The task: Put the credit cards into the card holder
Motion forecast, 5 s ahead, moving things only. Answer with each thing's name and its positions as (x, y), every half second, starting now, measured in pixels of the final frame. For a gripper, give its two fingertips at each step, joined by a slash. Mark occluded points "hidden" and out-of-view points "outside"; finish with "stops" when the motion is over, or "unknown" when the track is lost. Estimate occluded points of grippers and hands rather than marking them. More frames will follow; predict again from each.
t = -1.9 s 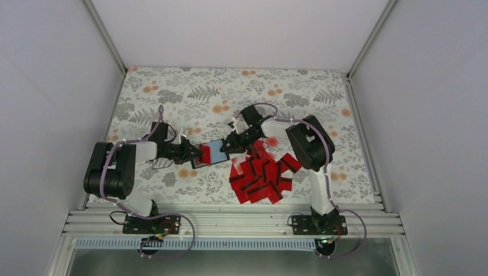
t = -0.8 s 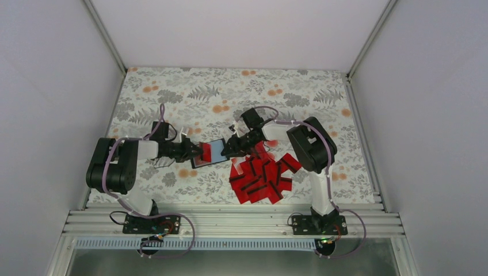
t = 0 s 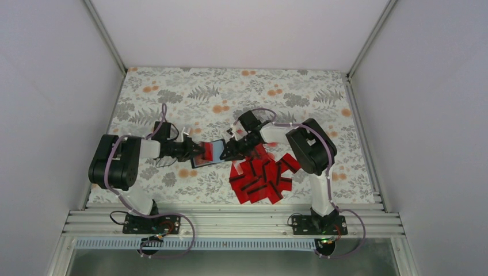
robot's left gripper: (204, 151)/(205, 150) (207, 151)/(207, 151) (210, 151)/(210, 151) (210, 151)/(211, 151) (211, 151)/(211, 150) (211, 150)/(211, 150) (211, 151)/(214, 149) (206, 151)/(214, 147) (203, 149)/(213, 147) (205, 149)/(216, 148) (209, 149)/(220, 149)
robot's right gripper: (221, 159)/(225, 160) (225, 154)/(230, 155) (225, 150)/(230, 151) (227, 155)/(231, 156) (224, 158)/(228, 158) stops

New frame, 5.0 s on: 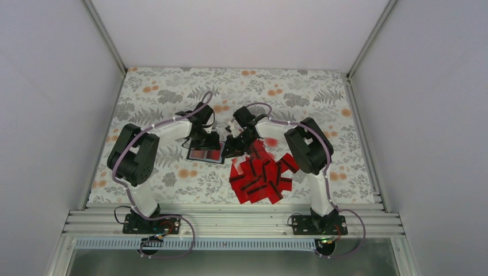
robot's left gripper: (209, 149)/(220, 149) (210, 149)/(222, 149) (206, 145)/(222, 144) (202, 146)/(210, 146) (206, 149)/(208, 149) (206, 153)/(208, 153) stops
robot's right gripper: (222, 156)/(226, 157) (222, 156)/(226, 157) (220, 152)/(226, 153) (216, 148)/(222, 150) (217, 146)/(224, 148) (218, 150)/(225, 153) stops

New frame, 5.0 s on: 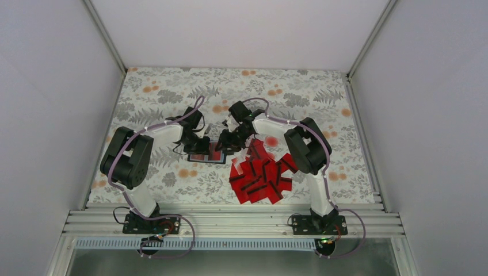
robot's left gripper: (208, 153)/(209, 153) (208, 153)/(209, 153) (209, 153)/(210, 153) (204, 148)/(205, 148) (192, 138)/(194, 138) (180, 129)/(183, 129) (184, 125)/(195, 125) (228, 146)/(236, 149) (252, 162)/(261, 165) (255, 165)/(266, 167) (259, 168)/(270, 169)
robot's right gripper: (216, 150)/(223, 152) (215, 150)/(222, 152) (211, 148)/(218, 150) (210, 150)/(217, 151) (198, 143)/(205, 145) (193, 135)/(200, 136) (223, 127)/(233, 128) (271, 157)/(282, 161) (274, 175)/(279, 178) stops

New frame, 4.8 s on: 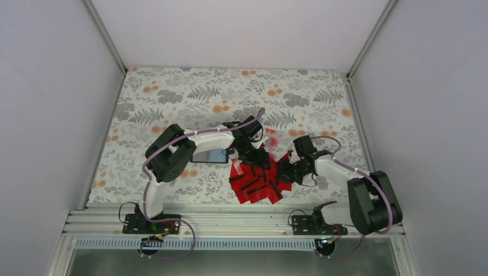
red credit card with black stripe: (269, 171) (269, 171) (269, 171) (269, 170) (266, 165) (257, 144) (255, 130) (256, 124) (255, 118) (253, 110) (250, 107)
robot's left gripper: (259, 167)/(270, 169) (261, 168)/(271, 169) (262, 168)/(267, 168) (266, 169)/(266, 169) (264, 160)/(264, 160) (253, 138)/(253, 138) (249, 123)/(249, 123) (251, 118)/(251, 118) (249, 111)/(252, 110) (240, 107)/(243, 105) (242, 102)/(243, 101)
robot's right gripper: (276, 178)/(277, 178) (276, 178)/(276, 178) (276, 178)/(276, 178) (276, 178)/(276, 178) (273, 167)/(283, 173) (261, 144)/(272, 150) (257, 132)/(259, 134) (256, 125)/(256, 125) (254, 118)/(254, 118) (252, 106)/(252, 107) (249, 103)/(249, 104)

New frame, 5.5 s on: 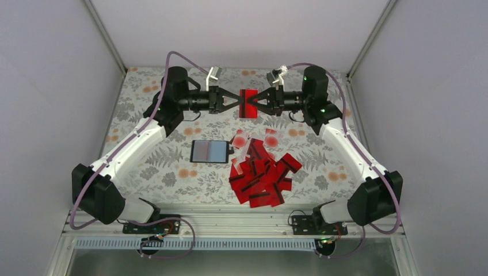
red credit card with black stripe: (249, 104) (215, 111) (191, 140) (194, 146) (198, 148) (201, 147) (204, 147) (205, 147) (206, 147) (207, 149) (208, 151)
robot's left gripper: (243, 101)/(243, 101) (206, 109)/(206, 109) (186, 139)/(187, 139) (189, 144)/(189, 144) (193, 147)/(193, 147) (197, 145)/(197, 144) (200, 145)/(200, 145) (201, 145)/(202, 145) (201, 144)/(201, 144) (203, 147)/(203, 147) (204, 149)/(204, 148)
robot's right gripper: (248, 101)/(248, 103) (245, 111)/(250, 120) (223, 144)/(234, 149) (219, 155)/(230, 158) (220, 156)/(226, 157) (220, 157)/(225, 158) stops

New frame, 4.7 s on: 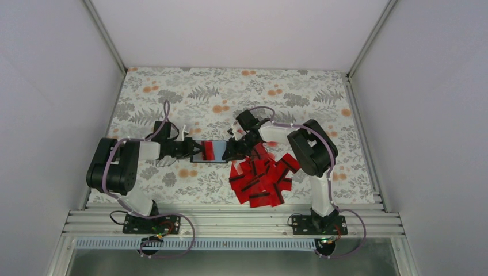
red credit card with black stripe: (207, 151) (209, 150) (210, 151) (213, 151) (216, 151) (219, 150) stops
robot's left gripper: (204, 149)/(204, 149) (205, 148)/(205, 148) (206, 149)/(206, 148) (209, 148)/(209, 148) (212, 149)/(212, 148) (216, 148)/(216, 147) (212, 148)/(217, 147) (207, 149)/(213, 148) (209, 149)/(215, 148) (212, 149)/(219, 148) (209, 146)/(218, 145)

